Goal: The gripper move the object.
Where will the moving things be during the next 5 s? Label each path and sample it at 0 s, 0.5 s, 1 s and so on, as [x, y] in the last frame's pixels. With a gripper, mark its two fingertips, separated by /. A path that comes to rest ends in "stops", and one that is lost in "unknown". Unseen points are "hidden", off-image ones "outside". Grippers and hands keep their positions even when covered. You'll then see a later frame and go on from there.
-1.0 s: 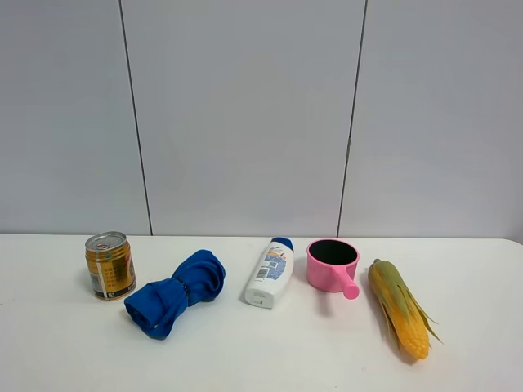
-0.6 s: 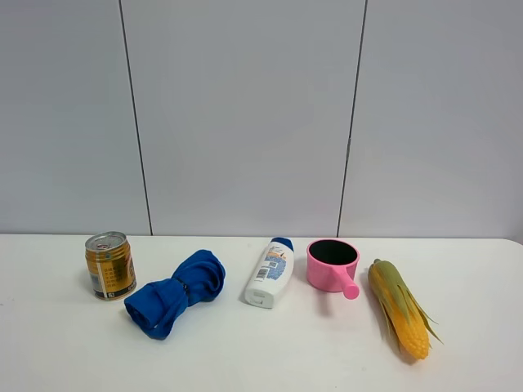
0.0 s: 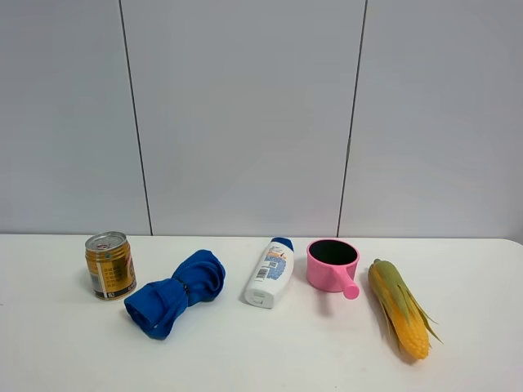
yellow corn cob with green husk: [400, 308] [400, 308] [400, 308] [400, 308] [400, 308] [400, 308] [402, 308] [416, 308] [422, 288] [296, 143] [153, 252]
black robot gripper: outside outside outside [508, 60]/[521, 64] [445, 225]/[515, 233] [406, 261]/[471, 268] [376, 293]/[434, 298] [394, 301]/[436, 298] [398, 284]/[432, 274] [280, 156]/[306, 136] [141, 272]/[158, 247]

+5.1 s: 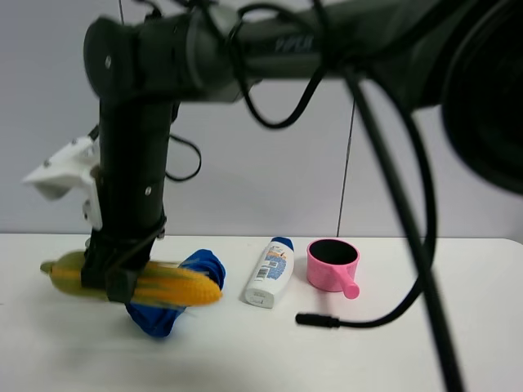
yellow corn cob with green husk: [131, 281] [125, 338] [128, 344] [130, 347] stops
rolled blue cloth bundle: [175, 293] [175, 293] [177, 291] [181, 286] [184, 284] stops
black robot gripper: [119, 301]/[134, 276] [115, 362]/[127, 335] [116, 366]/[127, 338] [115, 367]/[127, 339] [128, 179]/[165, 132] outside outside outside outside outside outside

